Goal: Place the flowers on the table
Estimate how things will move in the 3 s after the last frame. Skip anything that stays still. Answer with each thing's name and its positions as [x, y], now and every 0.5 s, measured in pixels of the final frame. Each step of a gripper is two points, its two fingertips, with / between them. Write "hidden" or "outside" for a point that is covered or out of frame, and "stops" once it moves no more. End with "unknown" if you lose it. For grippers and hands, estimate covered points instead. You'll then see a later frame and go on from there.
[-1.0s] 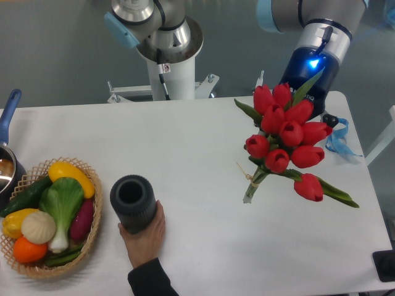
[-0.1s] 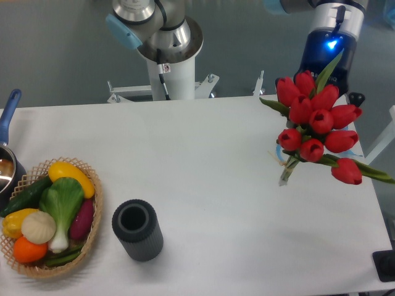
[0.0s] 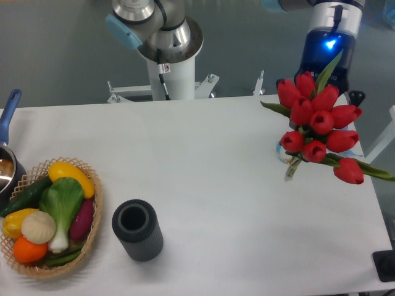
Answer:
red tulip bouquet: [318, 129] [294, 154] [266, 179] [258, 200] [254, 211] [251, 214] [251, 215]
gripper: [318, 148]/[293, 143] [306, 159]/[285, 155] [280, 176]/[265, 169] [269, 200]/[257, 191] [268, 212]/[253, 199] [282, 212]/[254, 192] [319, 168]/[284, 148]

